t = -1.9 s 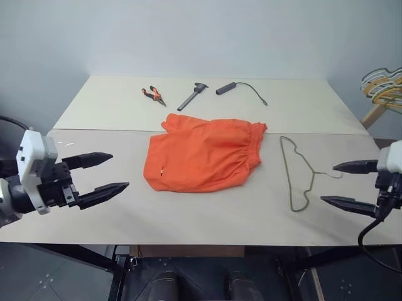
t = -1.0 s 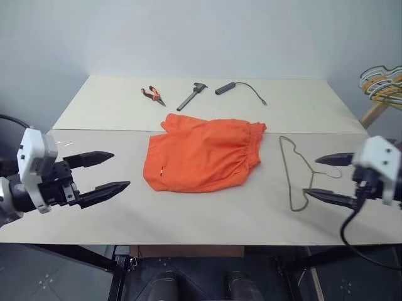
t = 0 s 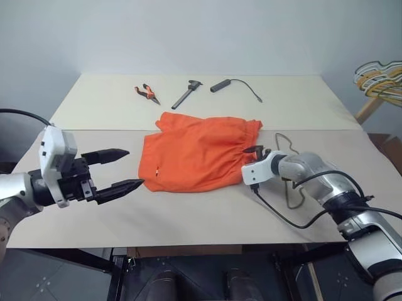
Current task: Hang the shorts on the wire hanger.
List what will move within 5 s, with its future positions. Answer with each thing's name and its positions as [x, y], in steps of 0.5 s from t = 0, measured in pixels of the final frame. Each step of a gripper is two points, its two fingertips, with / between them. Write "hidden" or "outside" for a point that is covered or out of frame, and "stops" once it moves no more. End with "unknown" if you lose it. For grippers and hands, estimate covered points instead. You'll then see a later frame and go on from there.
orange shorts: [198, 154] [197, 156] [198, 158] [199, 156] [187, 162] [172, 73] [191, 56] [188, 159] [180, 186] [182, 192] [182, 196]
olive green wire hanger: [296, 171] [297, 172] [298, 172] [295, 171] [294, 170] [295, 168] [288, 167] [274, 162] [287, 168] [289, 168] [293, 168]
left gripper: [130, 152]/[144, 181] [136, 170]/[148, 199] [145, 174]/[155, 195] [153, 175]/[157, 181] [133, 167]/[134, 170] [101, 33]/[103, 33] [128, 43]/[129, 47] [144, 187]/[146, 191] [138, 241]/[140, 251] [130, 238]/[127, 272] [153, 170]/[160, 204]
right gripper: [242, 151]/[242, 175] [244, 168]/[245, 179] [245, 174]/[246, 178] [245, 175]/[246, 178] [243, 156]/[244, 159] [240, 30]/[242, 31] [266, 33]/[267, 34] [245, 171]/[245, 174] [251, 194]/[252, 202] [265, 195]/[268, 224] [296, 169]/[285, 187]

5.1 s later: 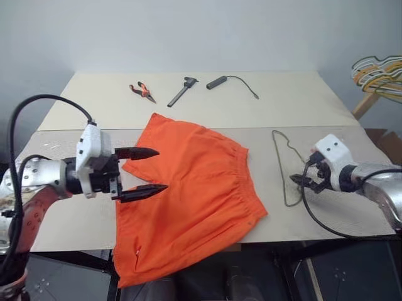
orange shorts: [182, 196] [187, 196] [187, 196] [180, 198] [174, 199] [172, 200] [172, 200] [172, 200] [175, 200] [178, 199] [182, 199]
olive green wire hanger: [293, 168] [295, 169] [301, 170] [266, 96] [231, 119] [225, 120] [221, 118] [219, 132] [219, 139] [220, 145] [261, 157]
left gripper: [160, 153]/[168, 186] [167, 152]/[175, 185] [167, 150]/[175, 184] [166, 101]/[179, 127] [182, 124]/[190, 145] [193, 149]/[199, 166] [193, 156]/[195, 159] [180, 157]/[181, 160] [181, 160]/[182, 163] [183, 163]/[183, 166] [175, 134]/[180, 155]
right gripper: [303, 163]/[289, 177] [297, 186]/[291, 189] [301, 184]/[300, 187] [291, 117]/[291, 120] [267, 109]/[266, 112] [261, 107]/[261, 110] [261, 109]/[260, 112] [271, 114]/[263, 151] [262, 138]/[257, 160] [254, 162]/[252, 168] [284, 188]/[282, 191]

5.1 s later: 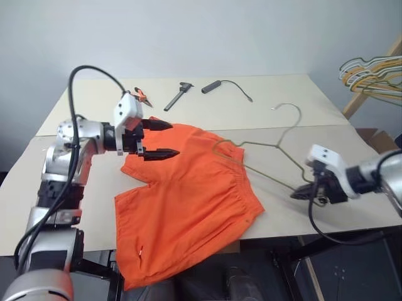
orange shorts: [183, 199] [185, 199] [186, 199] [187, 198] [187, 198] [186, 198] [185, 198] [189, 195] [188, 194] [179, 191] [169, 195]
olive green wire hanger: [271, 160] [293, 182] [292, 187] [290, 192] [279, 183] [269, 175] [259, 168] [263, 157] [262, 147] [230, 127] [206, 130]
left gripper: [173, 127]/[180, 152] [183, 148]/[188, 179] [183, 153]/[187, 185] [182, 157]/[185, 189] [181, 159]/[184, 192] [180, 160]/[183, 192] [179, 161]/[181, 193] [178, 157]/[181, 189] [179, 149]/[181, 182] [167, 111]/[168, 145] [166, 112]/[163, 143]
right gripper: [291, 194]/[290, 196] [298, 219]/[297, 221] [298, 225]/[297, 227] [299, 231]/[298, 233] [285, 218]/[284, 220] [273, 208]/[272, 210] [261, 197]/[260, 200] [266, 187]/[265, 189] [267, 180]/[266, 182] [254, 156]/[253, 158] [237, 153]/[236, 156]

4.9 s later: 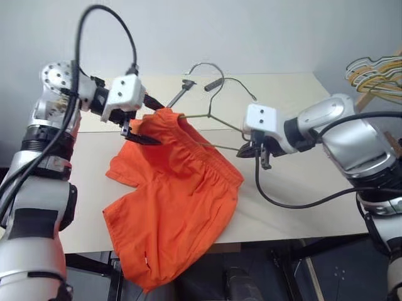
orange shorts: [170, 194] [165, 198] [164, 197] [163, 196] [163, 196] [174, 195] [194, 194] [200, 194] [201, 195] [201, 197] [199, 198]
olive green wire hanger: [207, 130] [202, 131] [202, 125] [195, 115] [195, 114] [190, 122] [184, 137] [184, 144] [184, 149] [183, 158] [187, 160]
left gripper: [166, 109]/[161, 143] [166, 125]/[167, 145] [168, 141]/[169, 145] [163, 143]/[164, 145] [162, 142]/[163, 144] [159, 149]/[160, 152] [153, 164]/[153, 166] [151, 165]/[152, 167] [150, 165]/[150, 168] [147, 169]/[148, 172] [153, 168]/[153, 171]
right gripper: [237, 153]/[236, 156] [236, 153]/[235, 156] [251, 152]/[247, 158] [289, 158]/[275, 174] [224, 186]/[220, 190] [230, 179]/[229, 181] [251, 162]/[250, 164] [259, 160]/[257, 162] [260, 160]/[259, 163] [261, 161]/[260, 164] [262, 149]/[257, 159]

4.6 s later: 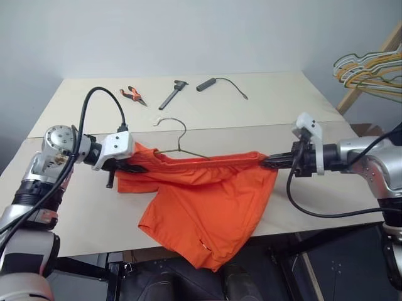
orange shorts: [201, 197] [198, 198] [196, 199] [194, 200] [192, 201] [192, 199] [191, 197] [190, 196] [186, 194] [186, 193] [193, 192]
olive green wire hanger: [183, 160] [188, 160] [193, 159] [192, 161] [192, 162] [195, 160] [202, 157] [202, 157] [203, 159] [207, 160] [213, 154]
left gripper: [147, 169]/[148, 171] [154, 168]/[155, 171] [161, 168]/[161, 171] [159, 167]/[160, 170] [158, 165]/[159, 167] [150, 154]/[152, 165] [137, 135]/[141, 160] [137, 141]/[140, 154] [130, 143]/[131, 145] [127, 142]/[129, 145] [128, 147]/[130, 152]
right gripper: [261, 161]/[259, 164] [263, 146]/[256, 157] [265, 130]/[252, 151] [221, 137]/[213, 154] [184, 148]/[180, 157] [184, 149]/[183, 152] [190, 145]/[189, 148] [192, 145]/[191, 148] [195, 148]/[195, 151] [200, 149]/[199, 152] [207, 145]/[205, 147]

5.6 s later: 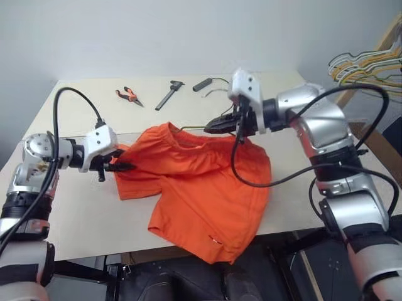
orange shorts: [200, 186] [202, 184] [202, 182] [201, 184] [200, 185] [200, 184] [206, 185] [226, 188] [278, 186] [336, 174] [363, 171]
olive green wire hanger: [214, 135] [213, 133] [210, 130] [209, 134] [209, 136] [209, 134] [220, 133] [259, 138] [339, 139] [394, 130] hidden
left gripper: [129, 152]/[136, 167] [149, 139]/[153, 161] [173, 121]/[175, 147] [170, 144]/[171, 148] [169, 148]/[171, 150] [170, 147]/[171, 149] [171, 126]/[174, 140] [176, 90]/[184, 112] [185, 58]/[200, 74] [190, 45]/[208, 59] [193, 40]/[211, 55]
right gripper: [205, 128]/[203, 130] [204, 123]/[202, 126] [202, 119]/[200, 122] [205, 120]/[203, 129] [234, 127]/[230, 147] [242, 140]/[238, 153] [241, 155]/[239, 159] [268, 172]/[266, 174] [330, 177]/[328, 179] [375, 169]/[373, 172] outside

